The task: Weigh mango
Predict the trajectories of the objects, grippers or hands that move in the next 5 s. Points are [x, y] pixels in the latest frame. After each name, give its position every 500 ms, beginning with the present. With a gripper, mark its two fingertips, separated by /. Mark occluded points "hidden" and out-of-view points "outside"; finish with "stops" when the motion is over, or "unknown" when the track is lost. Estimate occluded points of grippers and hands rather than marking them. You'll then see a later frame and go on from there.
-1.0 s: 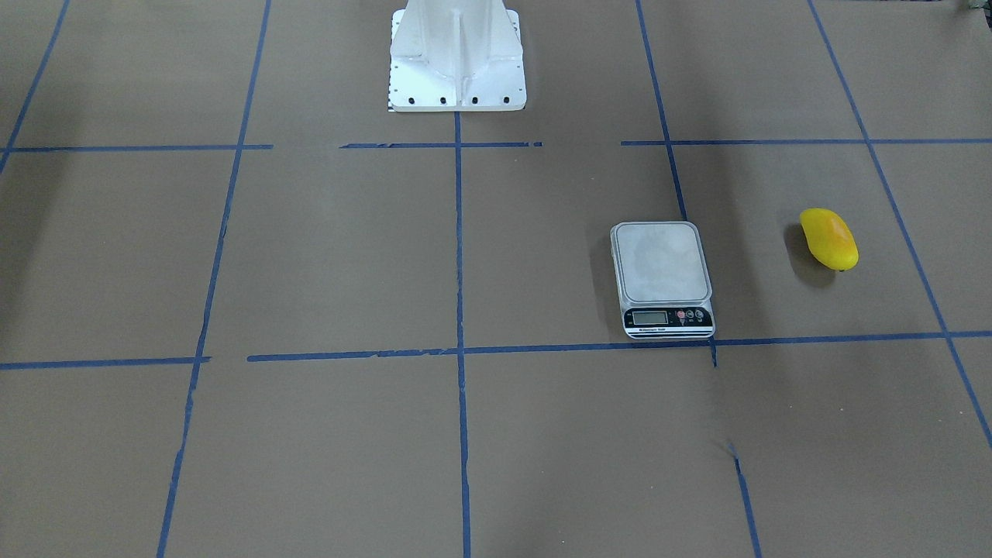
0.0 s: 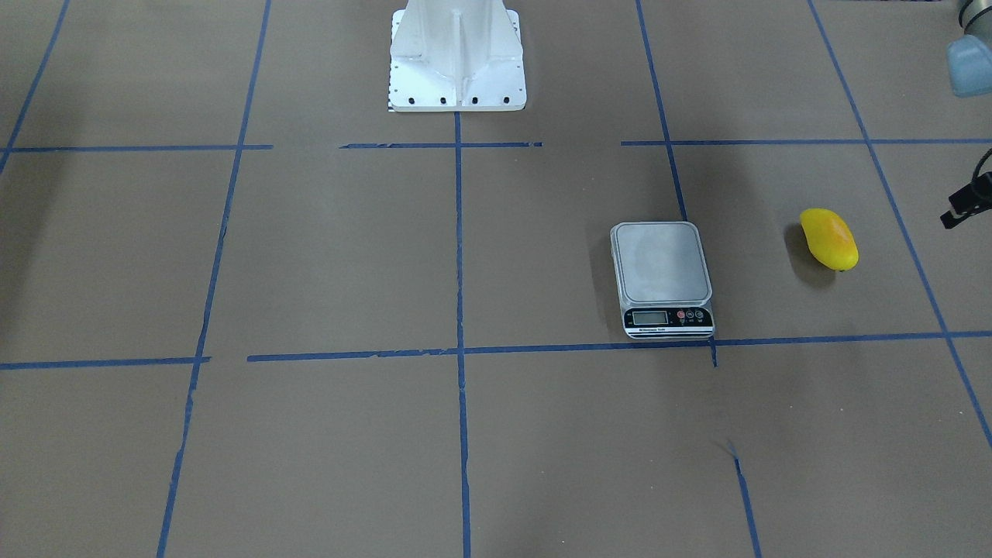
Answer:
yellow mango: [829, 239] [829, 239] [829, 239] [829, 239] [828, 238] [831, 226] [819, 214] [714, 239] [679, 248] [666, 251] [665, 251]
robot's left gripper: outside/[947, 222] [909, 228]/[860, 232] [872, 234]/[824, 238] [857, 237]/[811, 240] [835, 236]/[802, 237] [833, 214]/[801, 215] [848, 212]/[811, 215] [729, 232]/[696, 237] [680, 243]/[649, 248] [683, 242]/[642, 247] [770, 243]/[713, 244]

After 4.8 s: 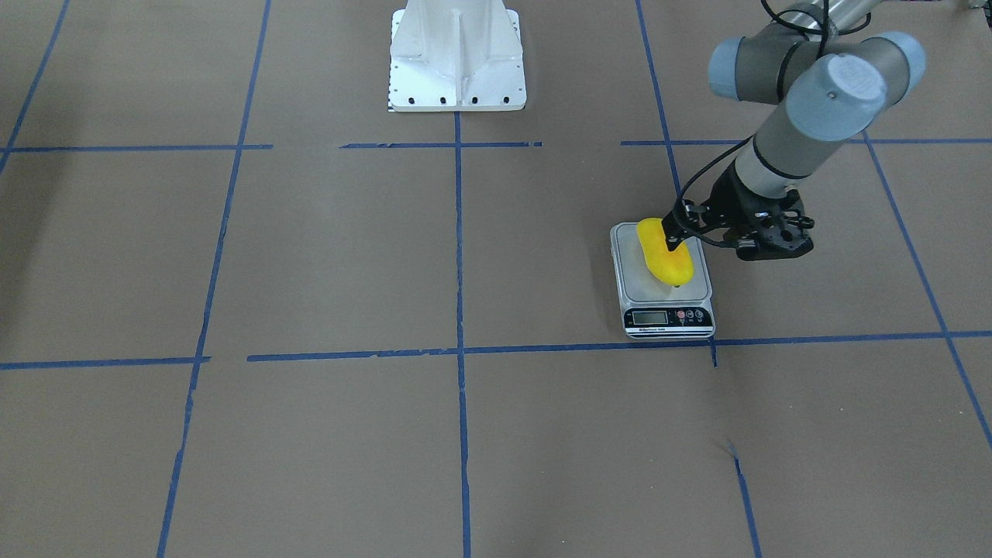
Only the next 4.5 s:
robot's left gripper: [715, 242]/[663, 245] [892, 236]/[826, 235] outside/[972, 200] outside outside stops

